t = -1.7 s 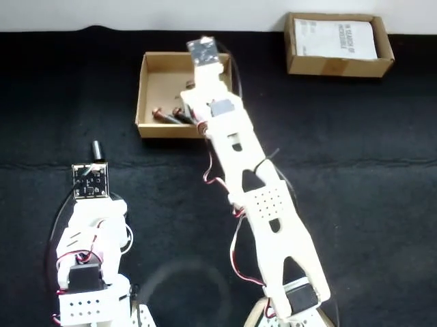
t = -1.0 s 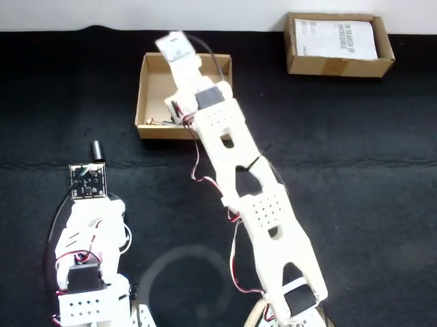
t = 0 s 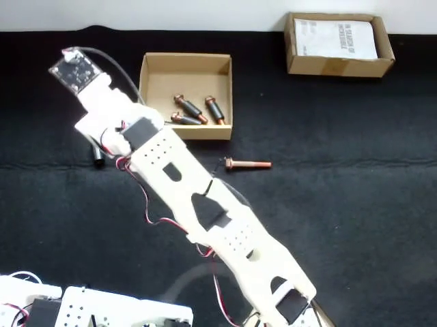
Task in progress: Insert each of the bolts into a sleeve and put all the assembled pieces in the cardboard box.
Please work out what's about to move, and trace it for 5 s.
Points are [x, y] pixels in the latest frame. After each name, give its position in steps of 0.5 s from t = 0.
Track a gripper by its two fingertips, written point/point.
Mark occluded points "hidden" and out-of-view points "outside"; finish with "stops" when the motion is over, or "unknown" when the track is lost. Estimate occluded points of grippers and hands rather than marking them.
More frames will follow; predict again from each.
black metal sleeve: [98, 152] hidden hidden hidden hidden [208, 52] [315, 73] [380, 176] [339, 227] [319, 202] [309, 190]
left gripper: [0, 305]/[0, 296] [0, 305]/[0, 296] [0, 303]/[0, 295] [0, 300]/[0, 292] [0, 295]/[0, 287] [3, 288]/[7, 281] [26, 273]/[32, 266] [67, 243]/[75, 240] [94, 217]/[103, 215] [116, 193]/[128, 192] [154, 170]/[168, 167]
right gripper: [92, 143]/[109, 128] [91, 153]/[107, 139] [92, 156]/[104, 146] [91, 138]/[102, 131] [126, 101]/[137, 94] [188, 61]/[202, 54] [299, 63]/[327, 59] [364, 158]/[396, 158] [327, 213]/[350, 213] [308, 192]/[328, 192] [299, 181]/[317, 181]

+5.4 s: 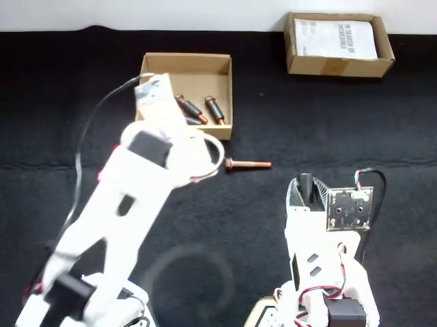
black metal sleeve: [306, 187] [304, 186] [304, 186] [304, 186] [303, 186] [301, 188] [301, 187] [302, 187] [293, 178] [292, 140] [295, 137]
copper-coloured bolt: [248, 163] [248, 163] [248, 163] [248, 163] [248, 163] [247, 164] [245, 168] [242, 171] [231, 163] [227, 163] [227, 120]
left gripper: [193, 151]/[209, 146] [230, 166]/[242, 149] [234, 168]/[248, 151] [230, 168]/[242, 153] [230, 167]/[241, 154] [231, 167]/[240, 156] [232, 166]/[240, 158] [233, 166]/[240, 159] [226, 155]/[234, 153] [223, 155]/[231, 154] [223, 110]/[234, 111]
right gripper: [296, 179]/[313, 178] [294, 178]/[311, 177] [294, 178]/[311, 177] [294, 178]/[311, 177] [293, 178]/[311, 178] [291, 181]/[309, 180] [291, 180]/[309, 179] [292, 180]/[309, 178] [283, 171]/[300, 170] [283, 131]/[301, 130] [286, 127]/[304, 127]

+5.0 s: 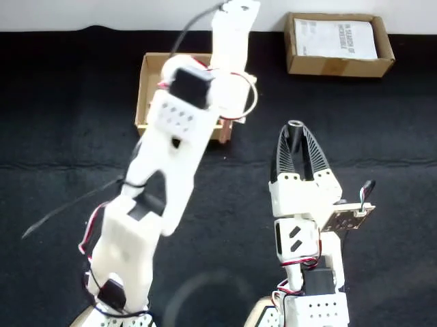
black metal sleeve: [295, 137] [295, 137] [295, 137] [295, 137] [296, 138] hidden hidden hidden [296, 143] [297, 143] [293, 123]
copper-coloured bolt: [227, 120] [277, 63] [305, 75] [305, 84] [300, 96] hidden hidden hidden [296, 142] [297, 142] [293, 121]
left gripper: [223, 110]/[234, 111] [271, 53]/[287, 56] [300, 65]/[316, 69] [300, 75]/[316, 79] [294, 86]/[309, 90] [291, 119]/[306, 124] [285, 126]/[307, 136] [251, 158]/[285, 174] [128, 121]/[169, 125] [70, 168]/[95, 170] [82, 189]/[93, 186]
right gripper: [286, 127]/[304, 127] [286, 127]/[304, 127] [286, 127]/[304, 127] [286, 127]/[304, 127] [287, 127]/[305, 127] [287, 129]/[305, 129] [286, 127]/[305, 127] [286, 128]/[305, 128] [285, 131]/[305, 131] [285, 131]/[306, 131] [280, 111]/[303, 110]

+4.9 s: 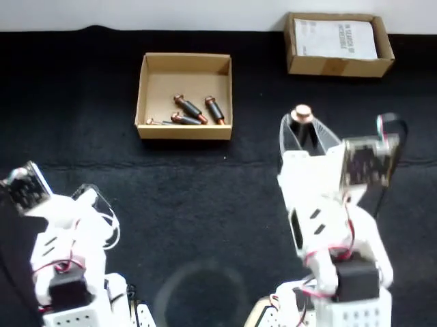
black metal sleeve: [301, 130] [263, 93] [228, 76] [207, 67] hidden hidden [223, 108] stops
copper-coloured bolt: [301, 128] [263, 91] [228, 76] [207, 66] hidden hidden [223, 110] stops
left gripper: [80, 187]/[92, 185] [90, 194]/[99, 191] [90, 194]/[99, 191] [90, 194]/[99, 191] [90, 194]/[99, 191] [90, 194]/[99, 191] [90, 194]/[99, 191] [90, 194]/[99, 191] [98, 214]/[107, 213] [103, 232]/[111, 231] [104, 244]/[112, 243]
right gripper: [288, 117]/[311, 117] [249, 87]/[273, 85] [217, 73]/[236, 70] [200, 80]/[215, 76] [196, 101]/[215, 96] [190, 87]/[218, 79] [198, 60]/[230, 51] [241, 100]/[298, 89] [280, 177]/[334, 175] [286, 210]/[327, 211] [284, 231]/[316, 233]

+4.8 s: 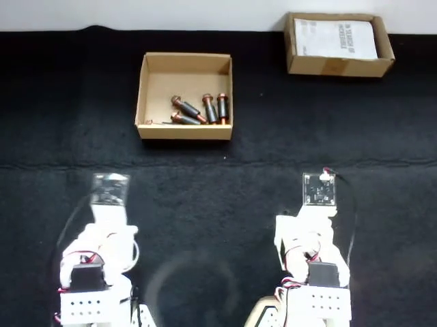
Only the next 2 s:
right gripper: [285, 223]/[318, 225] [283, 243]/[314, 245] stops

